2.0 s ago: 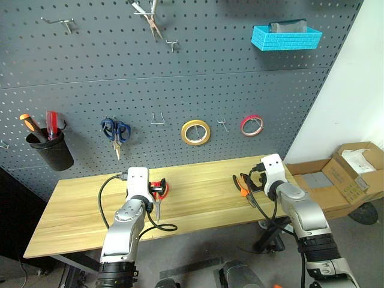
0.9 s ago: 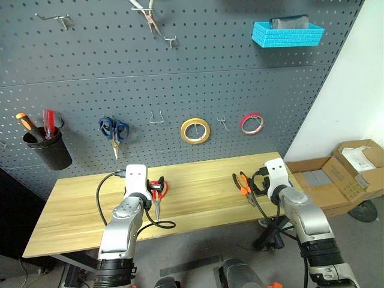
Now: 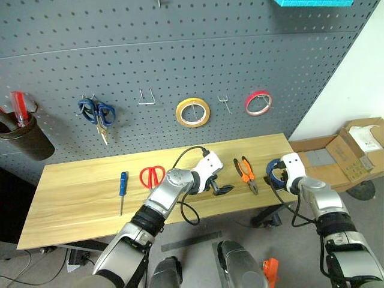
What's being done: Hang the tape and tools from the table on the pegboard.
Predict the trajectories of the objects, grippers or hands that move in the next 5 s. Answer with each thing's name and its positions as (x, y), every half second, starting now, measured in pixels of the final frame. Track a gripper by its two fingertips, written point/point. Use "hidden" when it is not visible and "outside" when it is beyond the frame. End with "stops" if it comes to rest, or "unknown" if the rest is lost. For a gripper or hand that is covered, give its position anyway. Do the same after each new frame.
blue tape roll: (278, 172) (280, 166) (280, 167) (261, 147) (242, 126) (233, 129) (233, 125) (227, 130) (222, 126) (225, 121) (232, 114)
orange and black pliers: (246, 174) (247, 168) (247, 168) (242, 172) (236, 175) (240, 179) (242, 180) (242, 180) (243, 181) (245, 177) (248, 171)
red-handled scissors: (152, 183) (151, 178) (151, 177) (148, 183) (145, 188) (150, 194) (153, 194) (153, 194) (154, 193) (153, 188) (154, 180)
blue screwdriver: (122, 190) (121, 186) (120, 186) (118, 193) (116, 200) (120, 201) (123, 200) (124, 200) (124, 198) (124, 195) (125, 187)
left gripper: (234, 187)/(212, 171) (241, 189)/(220, 172) (243, 183)/(221, 167) (225, 171)/(203, 159) (207, 160)/(184, 150) (203, 152)/(181, 143) (205, 155)/(182, 145) (206, 155)/(184, 145) (204, 168)/(183, 157) (201, 193)/(183, 176) (202, 201)/(187, 180)
right gripper: (265, 178)/(290, 175) (264, 175)/(290, 172) (276, 173)/(284, 172) (254, 159)/(260, 156) (231, 144)/(237, 141) (224, 147)/(230, 143) (224, 142)/(230, 139) (220, 148)/(228, 142) (221, 157)/(233, 145) (231, 170)/(249, 162) (236, 168)/(257, 164)

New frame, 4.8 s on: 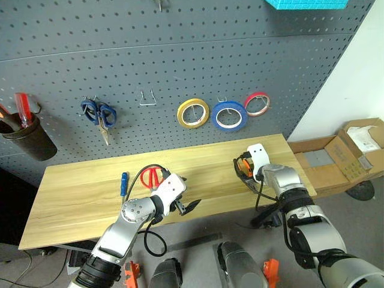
blue tape roll: (229, 116) (235, 111) (236, 110) (236, 109) (239, 111) (252, 113) (261, 113) (263, 110) (261, 108) (264, 108) (269, 109)
orange and black pliers: (247, 172) (249, 168) (249, 168) (250, 167) (202, 132) (167, 72) (171, 25) (185, 12) (178, 26) (176, 33) (185, 29)
red-handled scissors: (153, 183) (157, 176) (157, 175) (158, 175) (161, 174) (167, 172) (171, 170) (171, 168) (170, 166) (171, 166) (174, 164)
blue screwdriver: (124, 190) (127, 182) (127, 181) (128, 181) (131, 179) (138, 175) (142, 171) (141, 169) (140, 168) (141, 167) (144, 166)
left gripper: (201, 199)/(186, 179) (203, 204)/(188, 183) (205, 201)/(190, 181) (208, 199)/(191, 178) (185, 183)/(159, 171) (158, 147)/(126, 141) (155, 130)/(124, 126) (148, 124)/(115, 121) (135, 115)/(100, 114) (132, 113)/(96, 113) (132, 116)/(96, 115)
right gripper: (235, 167)/(257, 163) (238, 170)/(258, 165) (241, 170)/(256, 166) (245, 169)/(253, 166) (194, 133)/(205, 130) (156, 69)/(170, 70) (160, 22)/(172, 24) (174, 10)/(186, 11) (167, 25)/(180, 26) (165, 32)/(178, 34) (172, 26)/(185, 29)

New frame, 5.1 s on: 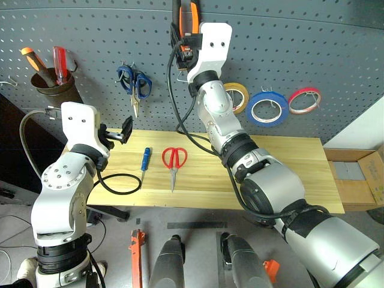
blue tape roll: (267, 109) (268, 109) (269, 109) (270, 110) (269, 110) (271, 110) (271, 109) (268, 110) (261, 110) (254, 110) (246, 112)
orange and black pliers: (187, 28) (186, 38) (186, 40) (196, 35) (199, 42) (182, 55) (181, 58) (194, 68) (187, 71) (180, 75) (175, 79)
red-handled scissors: (174, 164) (174, 165) (173, 165) (175, 165) (176, 164) (176, 164) (175, 164) (175, 165) (173, 167) (172, 169) (167, 172)
blue screwdriver: (145, 166) (144, 166) (144, 166) (146, 165) (146, 164) (146, 164) (145, 164) (145, 166) (141, 169) (138, 172) (136, 175)
left gripper: (131, 116)/(95, 115) (144, 114)/(111, 107) (155, 113)/(124, 105) (152, 106)/(121, 98) (149, 105)/(119, 96) (148, 105)/(117, 97) (146, 103)/(116, 95) (164, 126)/(136, 121) (168, 151)/(140, 145) (172, 176)/(144, 169) (170, 195)/(148, 188)
right gripper: (174, 26)/(187, 28) (173, 34)/(186, 37) (173, 36)/(186, 39) (183, 32)/(196, 36) (187, 36)/(200, 41) (172, 58)/(186, 58) (164, 73)/(193, 70) (186, 124)/(211, 102) (190, 152)/(208, 126) (195, 179)/(204, 151) (197, 201)/(200, 170)

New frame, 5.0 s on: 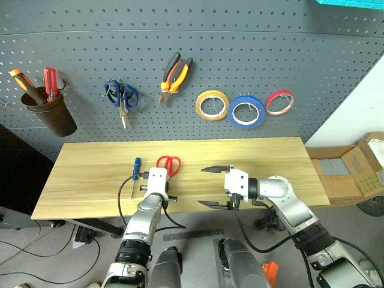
blue tape roll: (246, 112) (249, 119) (251, 127) (252, 128) (250, 128) (250, 127) (253, 116) (254, 113) (254, 112) (262, 118) (260, 117)
orange and black pliers: (175, 79) (181, 87) (187, 96) (188, 97) (189, 97) (187, 95) (184, 81) (182, 77) (181, 76) (195, 80) (194, 78)
red-handled scissors: (167, 172) (147, 147) (128, 123) (133, 121) (139, 126) (140, 118) (130, 106) (126, 104) (123, 103) (138, 102) (138, 101)
blue screwdriver: (136, 175) (140, 178) (145, 181) (146, 182) (146, 182) (145, 181) (141, 174) (129, 166) (114, 157) (35, 54) (40, 33)
left gripper: (170, 195)/(148, 188) (150, 169)/(135, 165) (131, 142)/(123, 141) (136, 138)/(130, 138) (143, 143)/(131, 141) (144, 177)/(125, 175) (146, 169)/(134, 168) (134, 162)/(125, 160) (119, 154)/(113, 152) (40, 55)/(33, 55) (46, 33)/(39, 34)
right gripper: (197, 201)/(200, 170) (194, 177)/(203, 149) (190, 154)/(206, 128) (193, 151)/(209, 127) (194, 152)/(211, 128) (185, 173)/(201, 144) (177, 179)/(188, 151) (175, 176)/(185, 148) (175, 171)/(186, 142) (153, 129)/(174, 101) (148, 112)/(171, 84)

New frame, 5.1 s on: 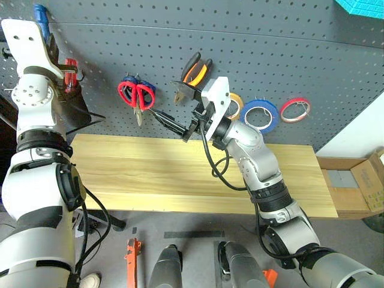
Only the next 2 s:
blue tape roll: (259, 116) (258, 114) (257, 116) (256, 119) (253, 123)
orange and black pliers: (193, 77) (189, 75) (189, 78) (190, 84) (189, 91)
red-handled scissors: (137, 100) (132, 100) (132, 102) (135, 106) (138, 112)
blue screwdriver: (46, 34) (53, 63) (64, 83) (75, 94) (83, 102)
left gripper: (52, 34)/(45, 34) (59, 66)/(50, 67) (90, 88)/(63, 89) (126, 112)/(94, 112) (150, 137)/(118, 137)
right gripper: (148, 109)/(172, 82) (153, 120)/(174, 94) (170, 129)/(191, 105) (194, 141)/(217, 121) (211, 148)/(238, 136)

